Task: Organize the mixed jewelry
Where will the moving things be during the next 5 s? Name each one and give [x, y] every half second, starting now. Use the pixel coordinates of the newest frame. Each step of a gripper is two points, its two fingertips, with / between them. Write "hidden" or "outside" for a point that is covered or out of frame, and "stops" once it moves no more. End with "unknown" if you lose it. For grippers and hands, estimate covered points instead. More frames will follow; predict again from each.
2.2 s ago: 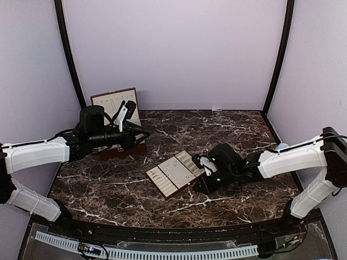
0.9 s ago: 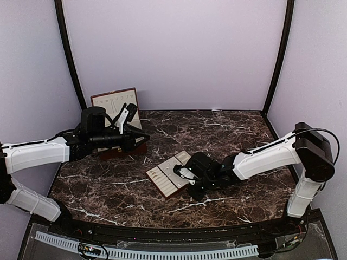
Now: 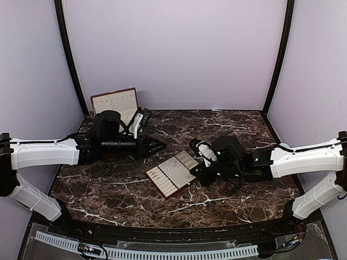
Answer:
small stud earring: [190, 172] [180, 145] [179, 141] [178, 141] [178, 142] [177, 143] [173, 143] [166, 135] [163, 130] [163, 134] [162, 138]
robot's left gripper: [161, 142]/[165, 145] [172, 151]/[175, 151] [177, 150]/[179, 149] [179, 149]/[180, 147] [177, 145]/[178, 144] [177, 145]/[177, 145] [174, 146]/[174, 146] [165, 137]/[165, 137] [158, 137]/[159, 137] [160, 140]/[160, 141] [161, 141]/[161, 141]
robot's right gripper: [192, 171]/[192, 171] [183, 146]/[183, 146] [181, 141]/[181, 141] [180, 140]/[180, 139] [178, 141]/[178, 141] [178, 142]/[178, 141] [177, 146]/[185, 139] [185, 143]/[195, 136] [180, 137]/[186, 135] [166, 132]/[171, 132] [160, 136]/[164, 137]

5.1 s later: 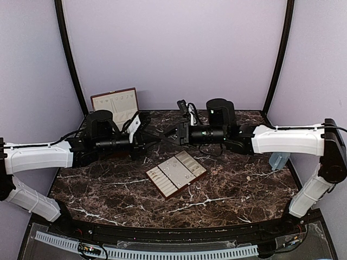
small stud earring: [162, 139] [162, 138] [161, 138] [161, 137] [169, 150] [176, 167] [180, 180] [181, 182] stops
robot's left gripper: [160, 139]/[160, 140] [160, 139]/[160, 139] [160, 139]/[160, 140] [159, 139]/[160, 140] [150, 131]/[157, 145] [110, 111]/[121, 114] [104, 113]/[115, 114] stops
robot's right gripper: [160, 137]/[163, 138] [160, 138]/[163, 139] [160, 138]/[162, 139] [161, 138]/[162, 138] [167, 143]/[168, 143] [179, 173]/[180, 172] [181, 179]/[182, 179] [183, 183]/[184, 182] stops

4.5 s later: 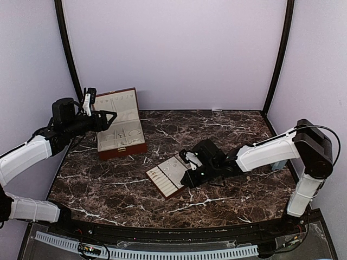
robot's right gripper: [182, 183]/[183, 182] [181, 183]/[183, 182] [181, 183]/[185, 181] [180, 180]/[184, 178] [180, 179]/[180, 179] [180, 182]/[181, 182] [182, 170]/[188, 167] [230, 161]/[239, 162] [247, 168]/[253, 171] [247, 173]/[251, 175] [249, 174]/[251, 175]

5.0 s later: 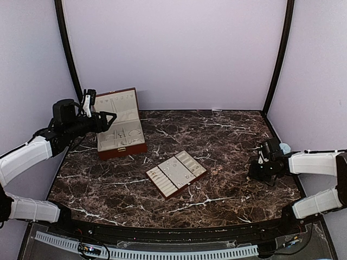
small stud earring: [248, 178] [248, 178] [247, 179] [244, 177] [232, 170] [211, 162] [194, 157] [189, 151] [188, 153] [187, 154] [185, 154]
robot's left gripper: [105, 115]/[116, 116] [105, 115]/[116, 116] [105, 116]/[116, 116] [106, 116]/[116, 116] [132, 126]/[141, 129] [174, 157]/[183, 162] [182, 159]/[189, 159] [184, 157]/[187, 154] [185, 156]/[187, 155] stops
robot's right gripper: [249, 174]/[251, 175] [248, 176]/[249, 177] [248, 178]/[249, 179] [247, 178]/[247, 178] [234, 168]/[234, 168] [211, 162]/[211, 162] [196, 154]/[196, 154] [191, 150]/[191, 150] [189, 151]/[189, 151] [188, 153]/[188, 153] [185, 156]/[193, 149]

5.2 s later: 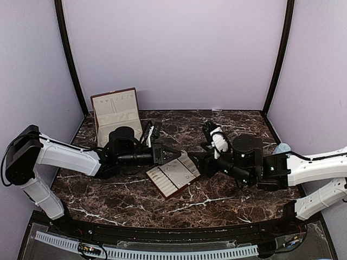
small stud earring: [182, 153] [171, 148] [175, 154] [176, 162] [176, 165] [176, 165] [176, 165] [177, 166] [180, 167] [182, 173] [183, 178]
robot's left gripper: [180, 154]/[180, 153] [169, 149]/[169, 149] [173, 155]/[173, 156] [174, 163]/[175, 164] [175, 165]/[175, 165] [175, 166]/[175, 167] [175, 166]/[175, 167] [175, 164]/[176, 166] [156, 150]/[159, 158] [132, 117]/[137, 118] [130, 122]/[135, 123]
robot's right gripper: [188, 153]/[201, 144] [195, 145]/[203, 144] [183, 154]/[187, 156] [176, 162]/[180, 162] [176, 165]/[179, 164] [177, 165]/[178, 164] [176, 167]/[177, 166] [178, 166]/[178, 165] [182, 166]/[183, 166] [185, 178]/[186, 178] [185, 178]/[187, 177]

